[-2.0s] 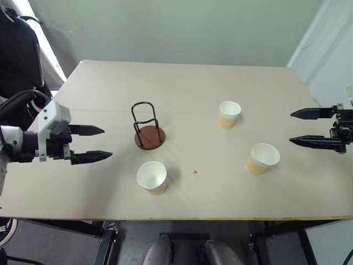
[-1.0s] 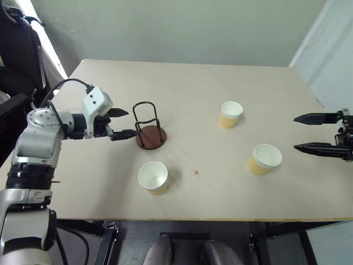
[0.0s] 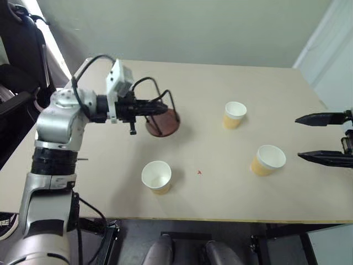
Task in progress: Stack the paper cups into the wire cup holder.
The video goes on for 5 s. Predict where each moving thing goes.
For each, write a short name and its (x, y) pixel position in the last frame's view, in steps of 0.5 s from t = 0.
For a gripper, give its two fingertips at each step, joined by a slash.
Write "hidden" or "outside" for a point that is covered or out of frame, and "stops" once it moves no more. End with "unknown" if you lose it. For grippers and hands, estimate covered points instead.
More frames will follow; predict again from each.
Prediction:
wire cup holder with wooden base: (158, 111) (183, 133) (202, 158) (199, 165) (199, 165) (198, 165) (196, 165) (196, 165) (195, 165) stops
tan and white paper cup: (269, 160) (269, 160) (269, 160) (269, 160) (269, 160) (268, 159) (266, 157) (264, 155) (237, 157) (211, 160) (195, 162)
tan and white paper cup: (235, 115) (235, 115) (235, 115) (235, 115) (235, 115) (233, 114) (231, 114) (231, 114) (229, 113) (228, 113) (226, 113)
left gripper: (167, 107)/(168, 109) (195, 133)/(195, 136) (217, 160)/(216, 163) (212, 165)/(211, 184) (206, 147)/(204, 176) (174, 136)/(170, 167) (137, 126)/(138, 159) (124, 130)/(127, 162) (123, 132)/(127, 164) (123, 133)/(127, 166) (122, 136)/(126, 169)
right gripper: (295, 121)/(297, 155) (292, 120)/(294, 154) (291, 119)/(292, 152) (291, 119)/(292, 152) (290, 120)/(290, 153) (278, 145)/(277, 172) (268, 152)/(268, 172) (265, 155)/(261, 161) (243, 152)/(242, 161) (220, 148)/(223, 160) (201, 141)/(210, 162)

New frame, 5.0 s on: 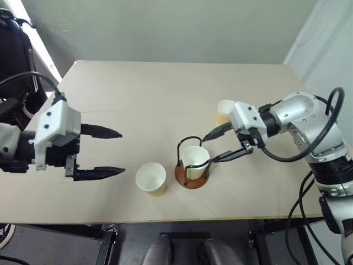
tan and white paper cup: (195, 162) (195, 162) (195, 162) (198, 162) (199, 162) (201, 162) (202, 162) (200, 162) stops
tan and white paper cup: (151, 179) (151, 179) (152, 175) (156, 153) (178, 133) (193, 140) (195, 144) (196, 153) (197, 158) stops
tan and white paper cup: (226, 113) (226, 113) (227, 113) (230, 113) (232, 113) (233, 113) (234, 113) (231, 113) (226, 112) (230, 112) (233, 111)
left gripper: (122, 136)/(126, 169) (143, 145)/(143, 174) (156, 150)/(155, 172) (161, 131)/(163, 142) (184, 111)/(186, 118) (202, 121)/(203, 127) (206, 127)/(204, 133) (203, 120)/(198, 134) (191, 95)/(184, 126) (164, 106)/(165, 136) (138, 118)/(146, 146)
right gripper: (201, 141)/(210, 162) (223, 129)/(230, 158) (242, 122)/(248, 159) (259, 127)/(269, 168) (264, 130)/(274, 173) (263, 132)/(268, 175) (262, 132)/(265, 175) (260, 123)/(261, 163) (255, 105)/(250, 136) (241, 108)/(237, 127) (227, 111)/(224, 118)

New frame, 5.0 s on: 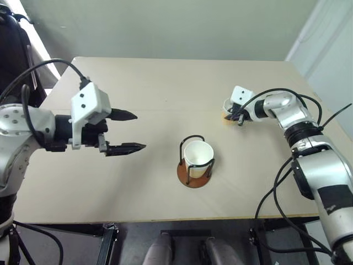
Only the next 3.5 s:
tan and white paper cup: (233, 111) (221, 119) (208, 128) (198, 138) (195, 149) (195, 155) stops
left gripper: (138, 118)/(146, 146) (135, 120)/(143, 149) (130, 124)/(138, 153) (127, 126)/(135, 155) (127, 126)/(135, 154) (127, 126)/(135, 155) (124, 132)/(131, 161) (125, 134)/(132, 162)
right gripper: (227, 111)/(224, 118) (221, 118)/(218, 124) (212, 126)/(210, 134) (205, 133)/(204, 143) (200, 136)/(207, 153) (213, 125)/(222, 154) (270, 133)/(279, 159) (271, 135)/(283, 163)

